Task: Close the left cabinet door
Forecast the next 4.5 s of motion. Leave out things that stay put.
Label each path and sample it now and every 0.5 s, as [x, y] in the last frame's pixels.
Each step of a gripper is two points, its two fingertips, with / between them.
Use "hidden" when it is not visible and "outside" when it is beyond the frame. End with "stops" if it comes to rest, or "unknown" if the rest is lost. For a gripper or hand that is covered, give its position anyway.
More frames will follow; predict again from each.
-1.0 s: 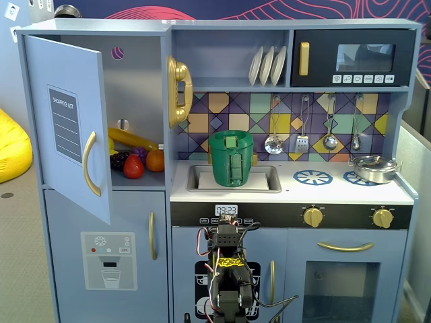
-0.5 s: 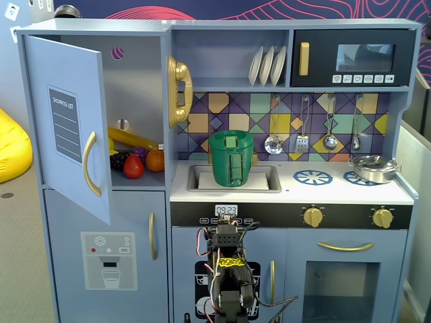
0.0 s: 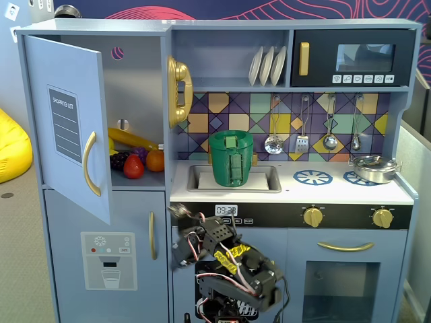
blue cabinet door with shopping list: [71, 123] [71, 123] [71, 123] [71, 123] [82, 119] [94, 113] [97, 110] stops
gripper: [191, 279]/[191, 279] [123, 251]/[123, 251] [78, 226]/[78, 226] [66, 214]/[66, 214] [88, 202]/[88, 202] [128, 188]/[128, 188] [150, 172]/[150, 172] [153, 193]/[152, 193] [209, 236]/[209, 236] [235, 283]/[235, 282]

